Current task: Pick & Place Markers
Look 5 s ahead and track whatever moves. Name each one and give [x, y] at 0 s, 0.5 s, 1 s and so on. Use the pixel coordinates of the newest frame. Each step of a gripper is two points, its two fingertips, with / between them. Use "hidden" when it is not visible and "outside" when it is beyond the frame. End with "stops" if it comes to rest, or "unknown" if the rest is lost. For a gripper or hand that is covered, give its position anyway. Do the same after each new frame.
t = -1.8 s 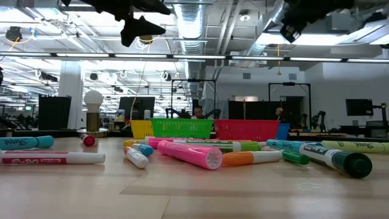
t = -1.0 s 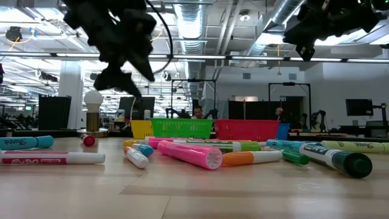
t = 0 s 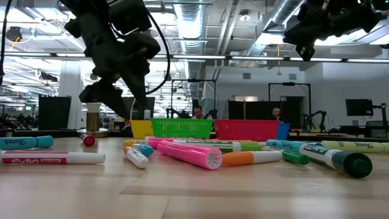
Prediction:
white marker with yellow cap: [135, 143] [135, 143] [135, 143] [133, 143] [129, 142] [128, 142] [174, 52] [189, 28] [189, 26] stops
robot's left gripper: [128, 119]/[143, 107] [123, 136]/[139, 127] [119, 149]/[136, 142] [122, 148]/[135, 144] [124, 148]/[128, 146] [123, 145]/[126, 144] [177, 56]/[179, 53] [189, 31]/[190, 28] [190, 29]/[191, 25] stops
robot's right gripper: [284, 36]/[283, 39] [284, 36]/[283, 39] [284, 36]/[283, 39] [284, 36]/[283, 39] [284, 36]/[283, 39] [284, 36]/[283, 39] [273, 35]/[271, 38] [231, 13]/[227, 25] [200, 11]/[195, 30] [191, 12]/[187, 28] [189, 18]/[188, 22]

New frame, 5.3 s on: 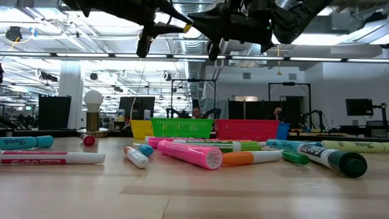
white marker with yellow cap: [189, 25] [195, 37] [227, 63] [249, 88] [260, 115] hidden hidden hidden hidden hidden hidden
robot's left gripper: [189, 30]/[191, 24] [179, 21]/[182, 5] [164, 29]/[169, 17] [166, 39]/[171, 30] [166, 39]/[171, 29] [166, 38]/[172, 29] [166, 38]/[172, 29] [166, 38]/[172, 29] [168, 31]/[172, 20] [163, 66]/[171, 53] [136, 101]/[150, 89]
robot's right gripper: [188, 19]/[188, 20] [193, 32]/[193, 33] [225, 57]/[225, 58] [243, 83]/[243, 83] [253, 114]/[253, 113] [256, 130]/[256, 130] [257, 131]/[256, 130] [254, 116]/[253, 114] [245, 61]/[245, 63] [257, 54]/[257, 57] [273, 47]/[273, 52]

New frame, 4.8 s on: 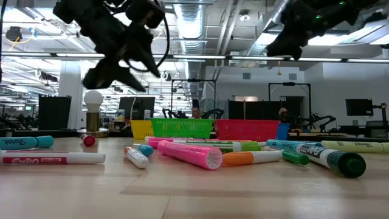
white marker with blue cap: [142, 149] [142, 149] [142, 149] [141, 149] [139, 149] [137, 148] [139, 135] [161, 73] [179, 45] [186, 39] [187, 38]
robot's left gripper: [145, 93]/[157, 79] [124, 112]/[139, 101] [131, 136]/[147, 126] [135, 148]/[150, 140] [129, 158]/[140, 153] [131, 159]/[136, 157] [138, 137]/[142, 135] [161, 74]/[164, 71] [180, 46]/[182, 43] [186, 41]/[187, 38] [186, 42]/[187, 38]
robot's right gripper: [266, 50]/[267, 54] [277, 45]/[276, 50] [277, 43]/[276, 48] [275, 41]/[275, 46] [274, 39]/[273, 44] [274, 40]/[273, 45] [274, 41]/[274, 45] [273, 41]/[273, 46] [241, 21]/[237, 32] [211, 24]/[207, 45] [193, 26]/[190, 47]

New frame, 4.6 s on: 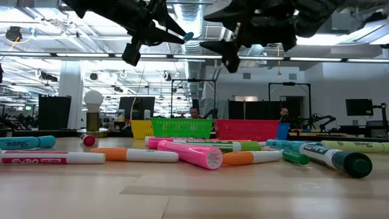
white marker with blue cap: [187, 38] [188, 38] [188, 38] [188, 42] [189, 46] [192, 53] [212, 65] [240, 82] [254, 103] hidden hidden
robot's left gripper: [186, 42]/[187, 38] [186, 41]/[187, 38] [186, 42]/[187, 38] [186, 43]/[187, 39] [184, 46]/[188, 38] [181, 54]/[190, 34] [173, 38]/[181, 18] [163, 55]/[174, 41] [157, 64]/[168, 52] stops
robot's right gripper: [205, 22]/[201, 43] [191, 28]/[188, 50] [186, 29]/[184, 46] [185, 36]/[185, 42] [186, 43]/[186, 45] [188, 48]/[187, 50] [207, 64]/[207, 65] [242, 83]/[243, 83] [256, 104]/[256, 104] [260, 132]/[260, 132] [261, 137]/[261, 136]

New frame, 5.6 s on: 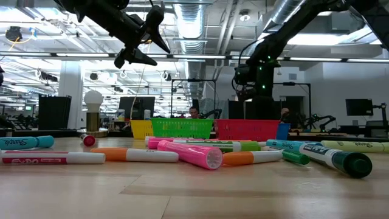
robot's left gripper: [158, 64]/[169, 53] [159, 64]/[170, 52] [160, 63]/[171, 52] [166, 58]/[175, 45] [166, 35]/[170, 9] [134, 83]/[143, 52] [117, 126]/[123, 102] [141, 95]/[145, 63] [144, 92]/[151, 60] [145, 86]/[153, 49] [181, 4]/outside
robot's right gripper: [260, 128]/[260, 128] [253, 98]/[254, 99] [256, 34]/[255, 37] outside outside/[284, 2] outside outside outside outside stops

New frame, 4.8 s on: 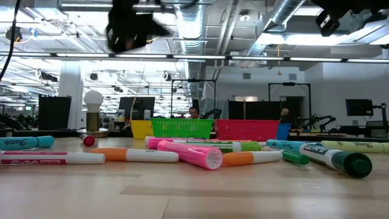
white marker with orange cap: [134, 155] [134, 155] [134, 155] [134, 155] [134, 155] [133, 154] [125, 152] hidden hidden hidden hidden
robot's left gripper: [170, 33]/outside [135, 104]/[141, 80] [138, 135]/[142, 122] [136, 145]/[136, 139] [143, 158]/[147, 158] [148, 157]/[153, 159] [150, 158]/[152, 158] [164, 97]/[165, 95] outside outside outside
robot's right gripper: outside outside/[311, 0] outside/[309, 3] outside/[309, 3] outside/[309, 3] outside/[309, 3] outside/[309, 3] outside/[309, 2] outside/[302, 8] outside/[252, 3] outside/[217, 9]

